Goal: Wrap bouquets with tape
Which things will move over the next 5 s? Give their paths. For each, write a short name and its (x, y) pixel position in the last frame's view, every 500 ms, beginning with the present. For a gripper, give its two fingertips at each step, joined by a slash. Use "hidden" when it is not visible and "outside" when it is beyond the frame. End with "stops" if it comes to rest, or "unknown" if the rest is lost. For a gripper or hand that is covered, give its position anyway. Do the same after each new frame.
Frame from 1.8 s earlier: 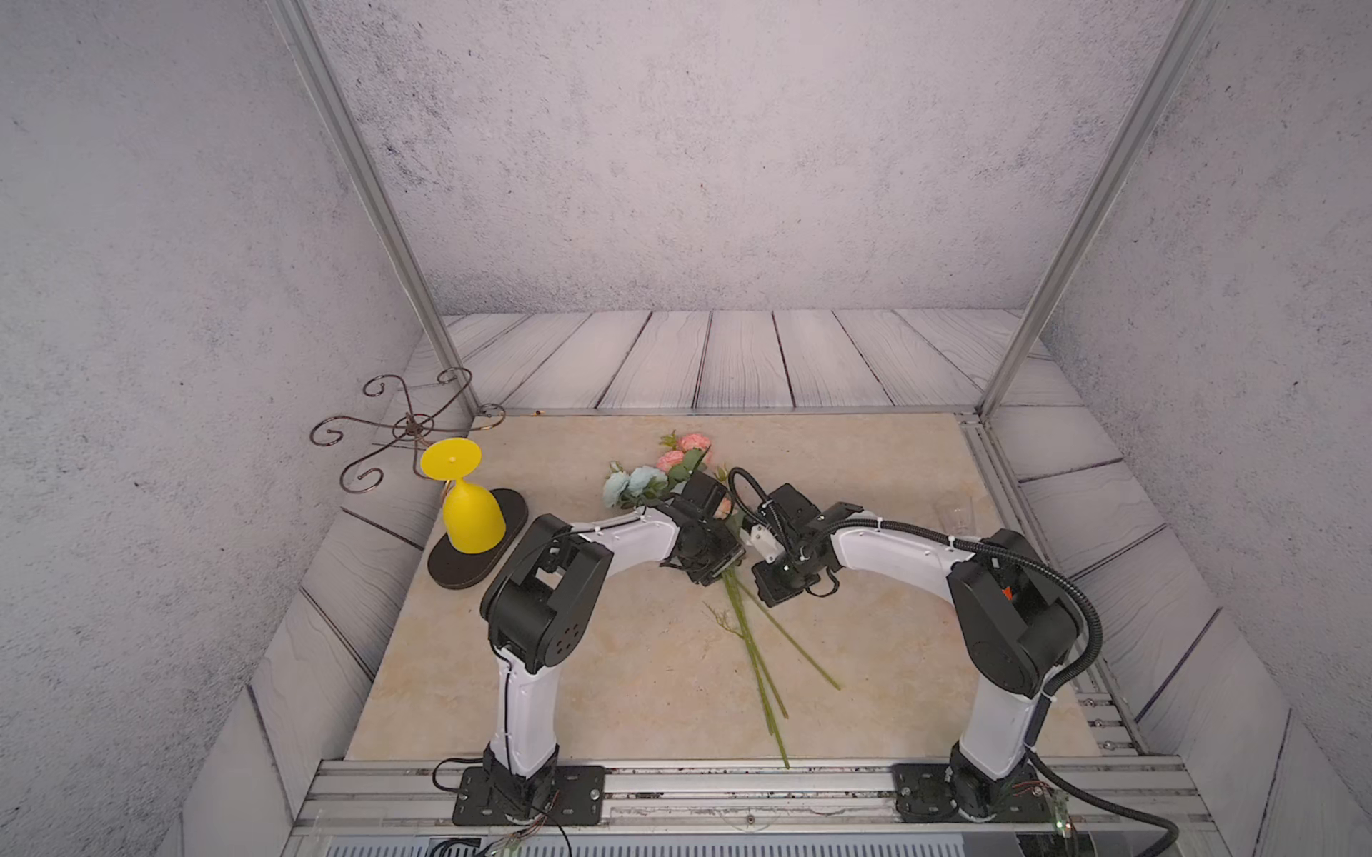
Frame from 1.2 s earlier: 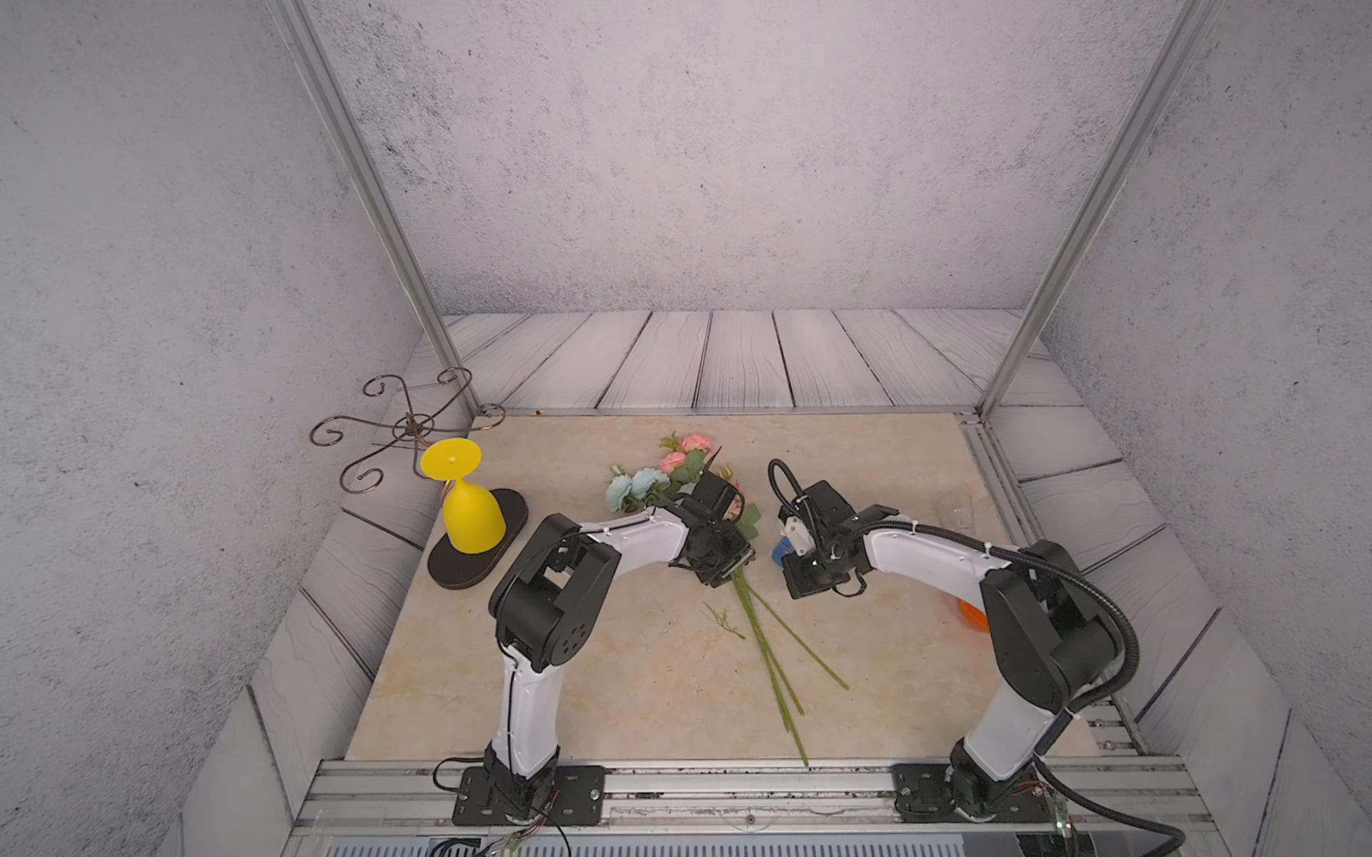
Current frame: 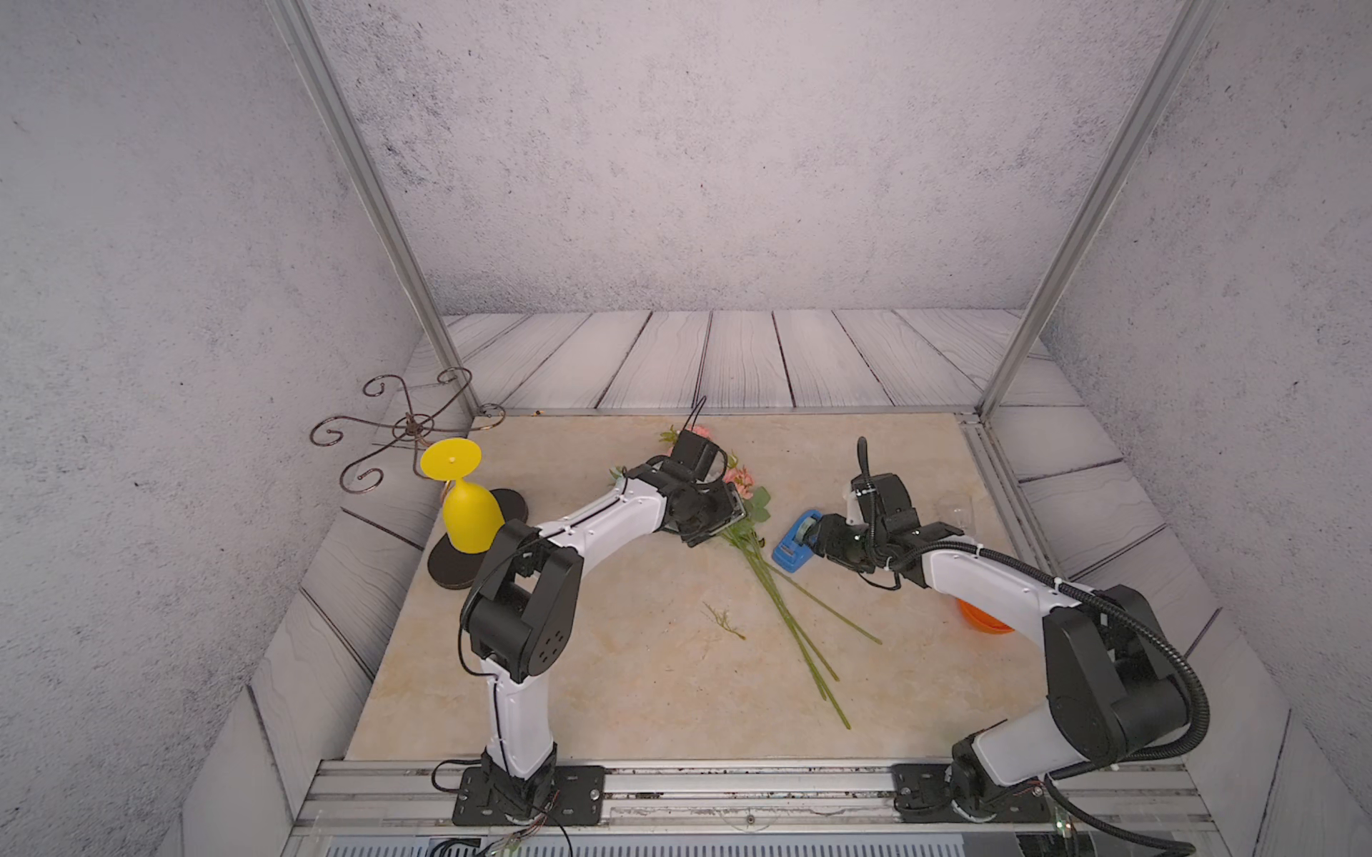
robot's left gripper: (716, 532)/(747, 514) (735, 518)/(760, 518) (748, 539)/(771, 541) (756, 531)/(773, 533) (760, 534)/(777, 536) stops
robot's right gripper: (805, 538)/(826, 547) (799, 529)/(811, 539) (799, 535)/(808, 543) (796, 534)/(806, 544) (787, 531)/(795, 539) (786, 538)/(788, 540) (783, 539)/(783, 539) (781, 543)/(781, 543) (782, 533)/(782, 534) (778, 541)/(779, 541) (776, 561)/(776, 561)

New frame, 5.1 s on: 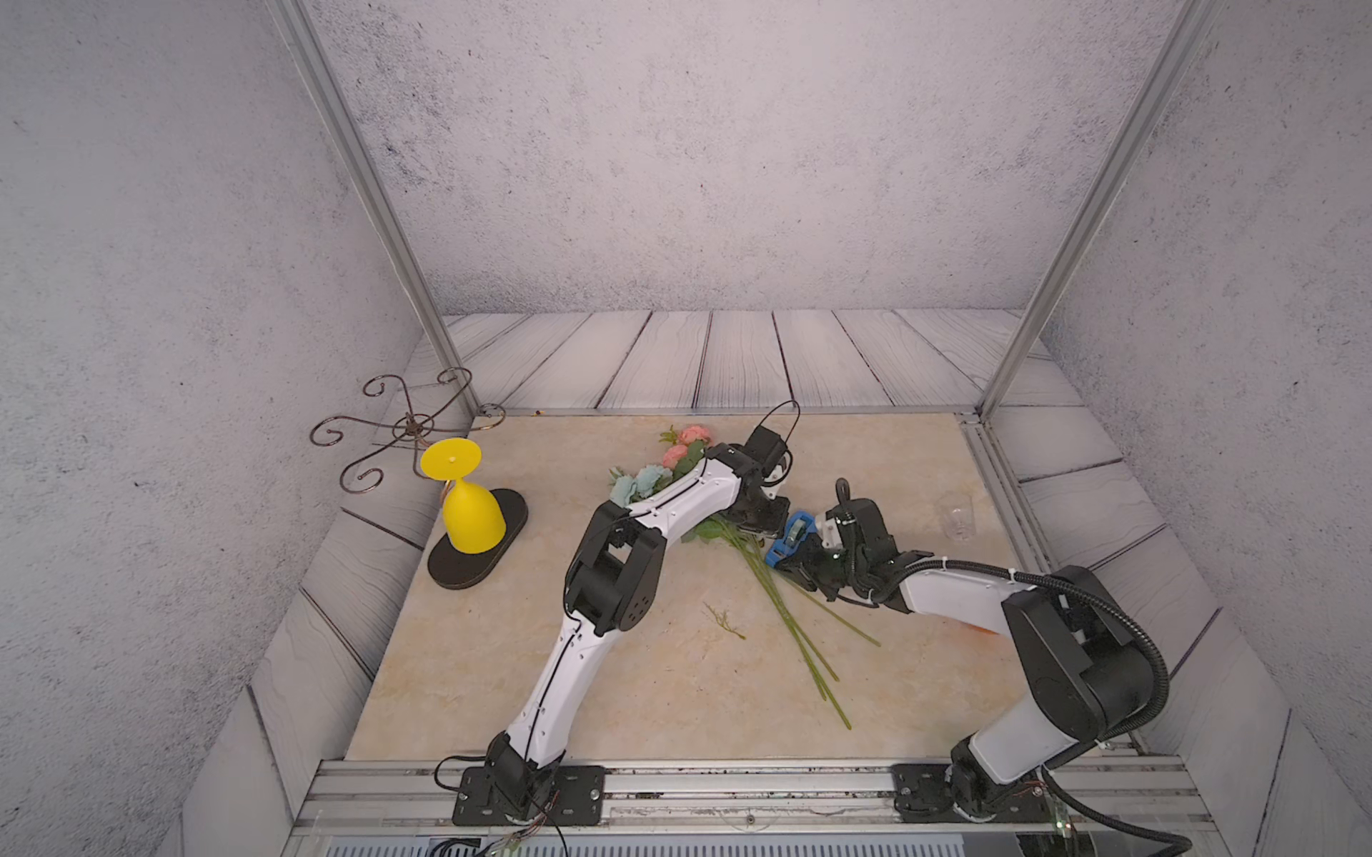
robot's left gripper: (767, 533)/(783, 536) (750, 517)/(773, 519) (724, 549)/(752, 535) (746, 556)/(754, 554) (758, 577)/(774, 574) (764, 575)/(783, 569) (766, 574)/(784, 568) (760, 568)/(778, 562) (745, 553)/(764, 545) (751, 579)/(766, 571) (756, 585)/(767, 579)

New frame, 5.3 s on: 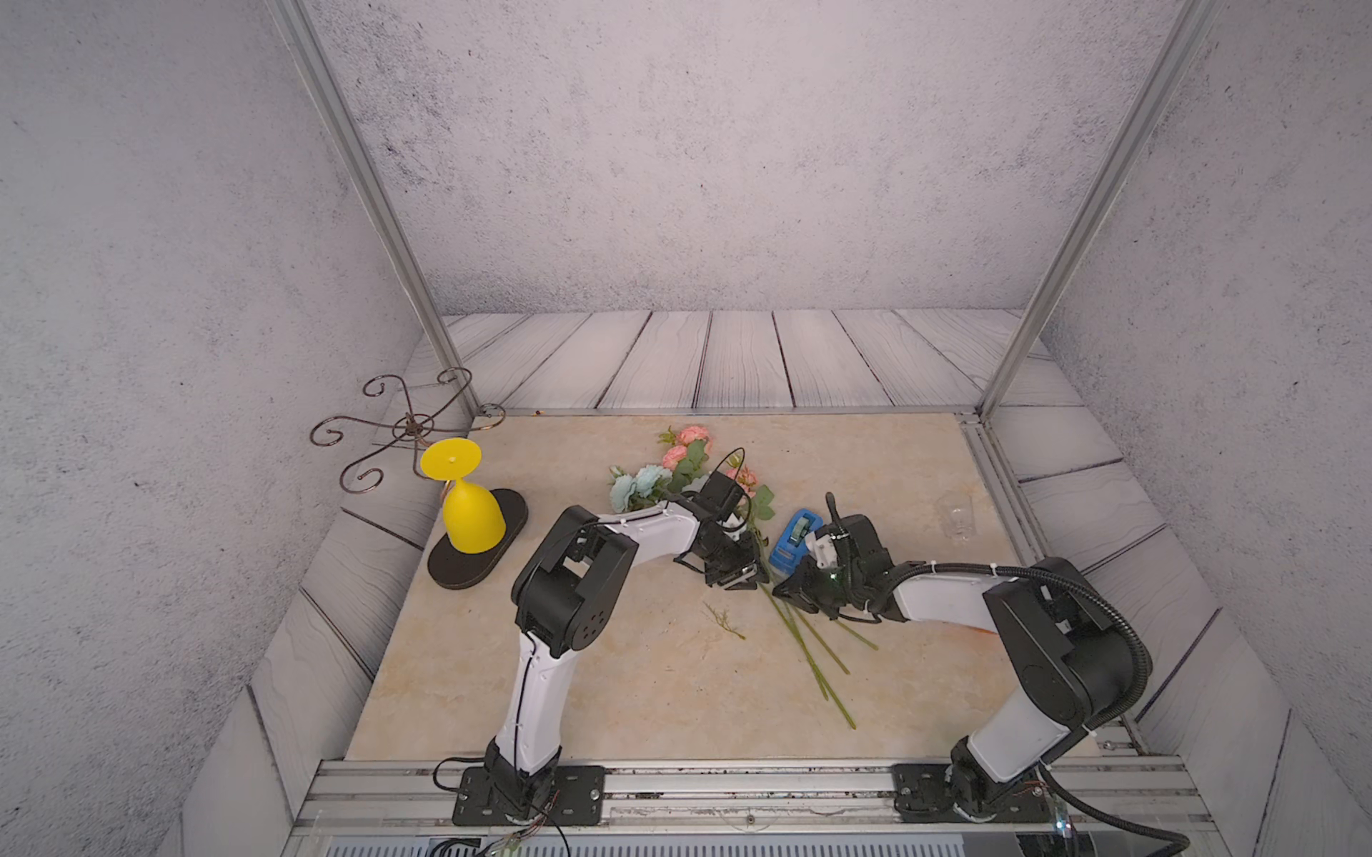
robot's right gripper: (773, 593)/(774, 594) (773, 595)/(774, 595) (776, 599)/(777, 600) (778, 602)/(784, 606) (780, 608)/(795, 618) (787, 606)/(800, 613) (802, 577)/(807, 578) (794, 580)/(794, 580) stops

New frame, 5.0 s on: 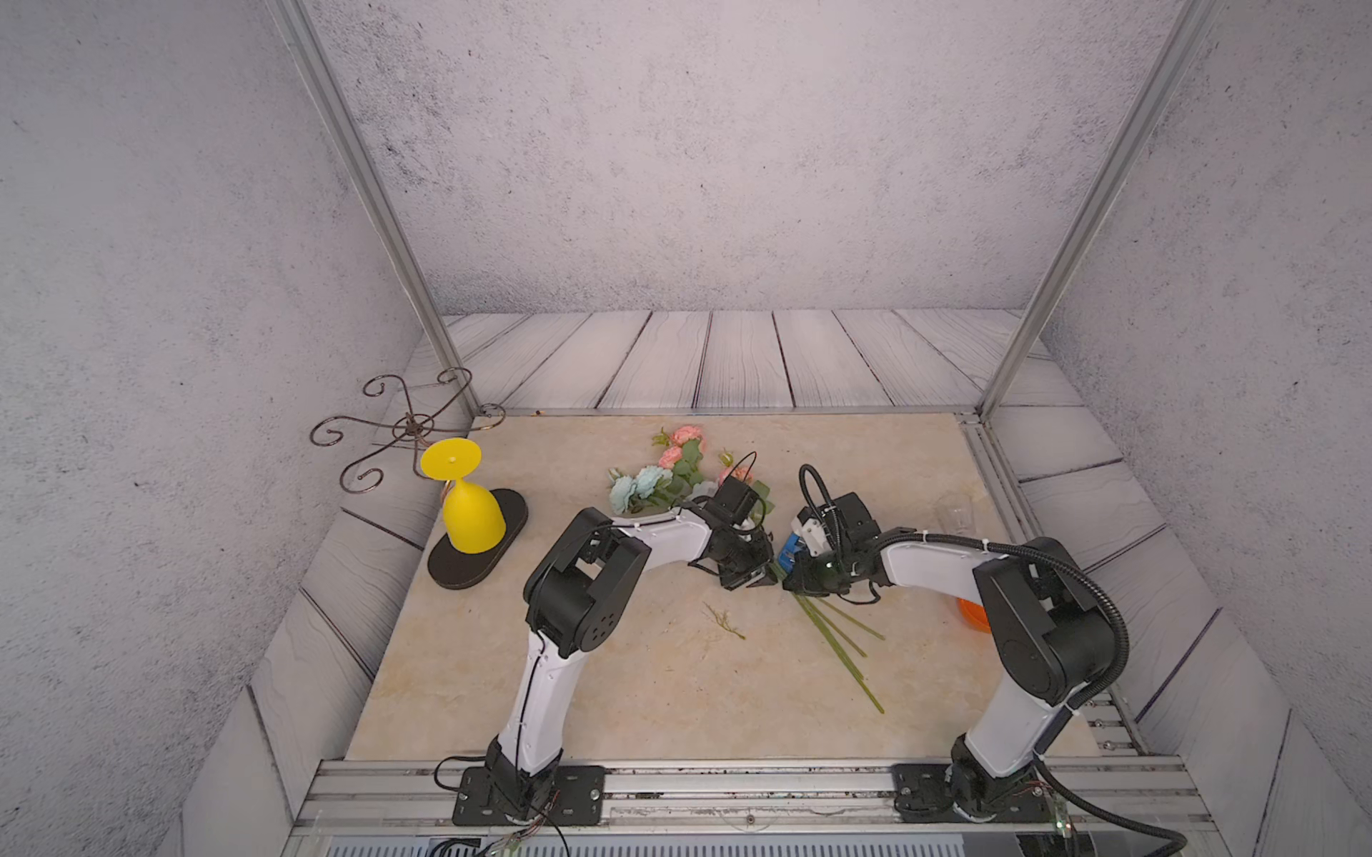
robot's left gripper: (776, 582)/(776, 582) (776, 582)/(776, 582) (761, 571)/(762, 571) (713, 537)/(750, 503) (715, 533)/(747, 504) (736, 559)/(766, 531) (742, 570)/(766, 543) (747, 565)/(771, 538) (747, 562)/(768, 541) (746, 559)/(759, 547) (755, 551)/(756, 549)
robot's right gripper: (785, 586)/(785, 586) (782, 593)/(783, 593) (787, 570)/(789, 570) (790, 522)/(829, 516) (809, 540)/(845, 535) (811, 556)/(846, 551) (815, 596)/(849, 591) (820, 604)/(853, 598) (832, 603)/(867, 598) stops

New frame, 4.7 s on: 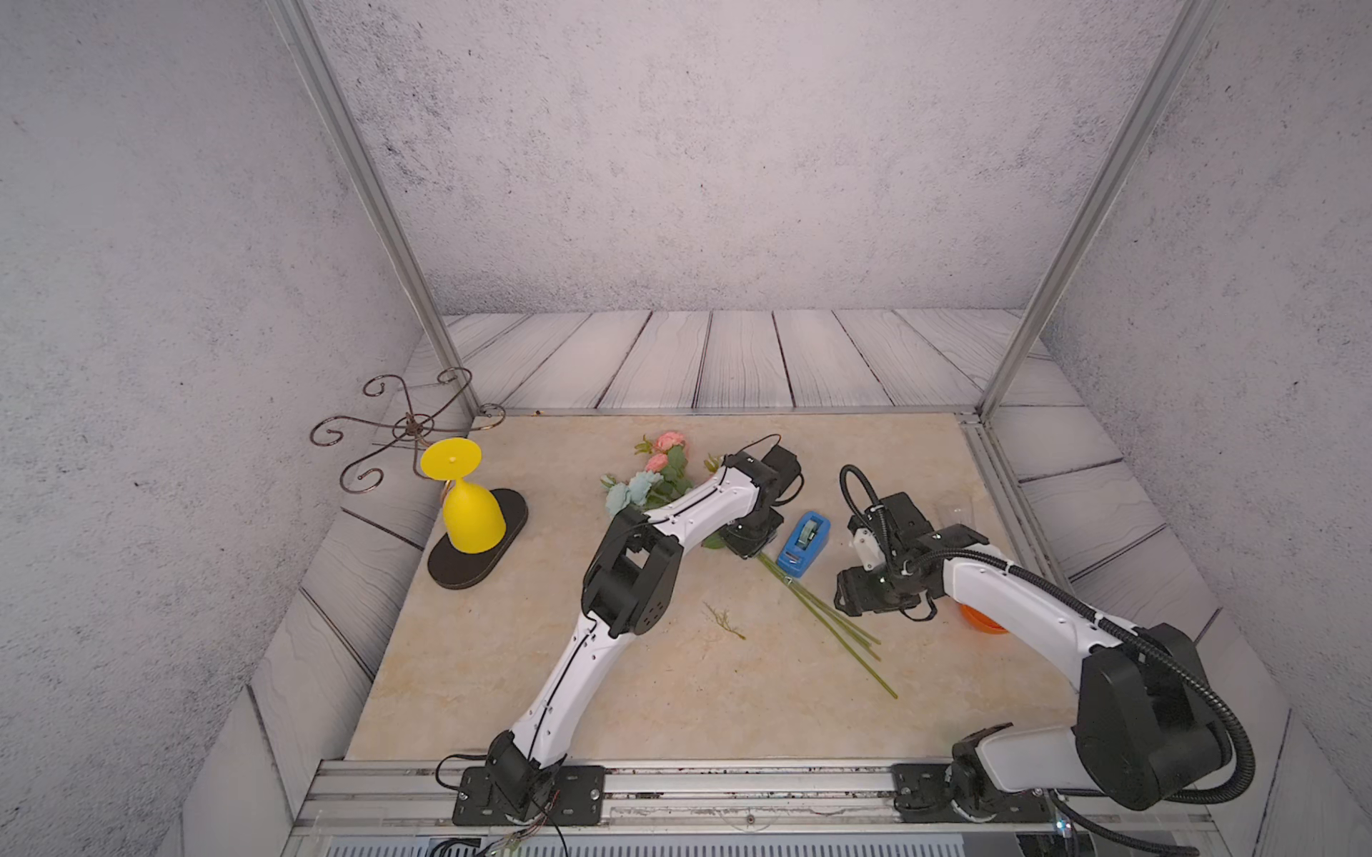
robot's right gripper: (838, 604)/(871, 600) (822, 596)/(853, 589) (795, 602)/(830, 590) (804, 601)/(832, 588) (797, 602)/(820, 590) (805, 594)/(810, 592) (802, 597)/(811, 592) (802, 592)/(808, 590) (796, 595)/(804, 591) (789, 596)/(791, 595) (789, 597)/(791, 597)

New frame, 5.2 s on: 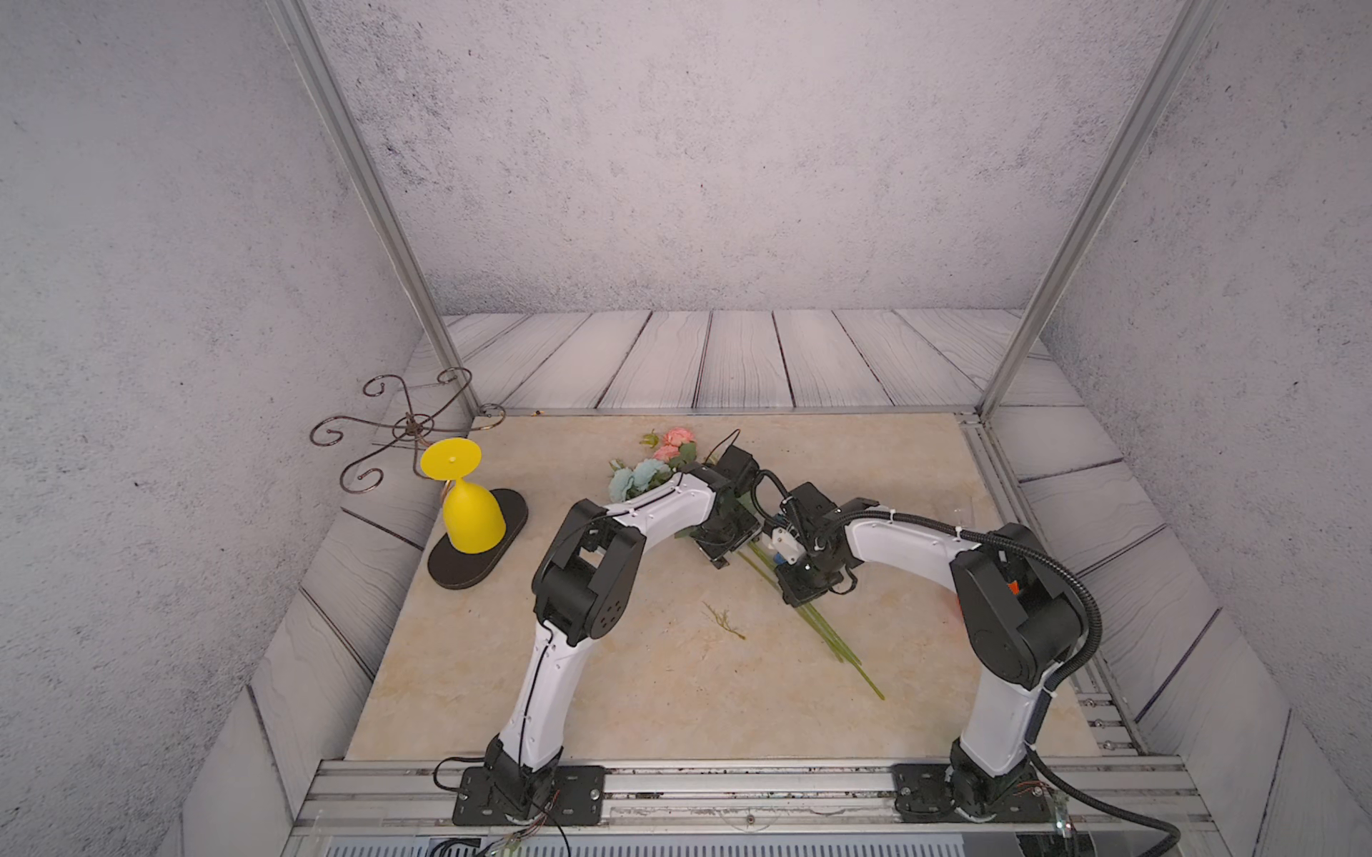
robot's left gripper: (728, 564)/(752, 543) (750, 555)/(757, 544) (757, 551)/(758, 549) (757, 554)/(758, 552) (755, 555)/(757, 553) (755, 555)/(757, 553) (755, 554)/(757, 553) (756, 559)/(770, 541) (758, 557)/(779, 529) (774, 546)/(775, 544) (768, 541)/(770, 539)
robot's right gripper: (788, 598)/(789, 598) (788, 597)/(790, 596) (792, 597)/(798, 595) (791, 588)/(818, 581) (774, 586)/(804, 582) (781, 588)/(795, 586) (782, 588)/(785, 588) (787, 582)/(789, 581) (785, 574)/(786, 574) (785, 581)/(787, 580) (787, 575)/(809, 570)

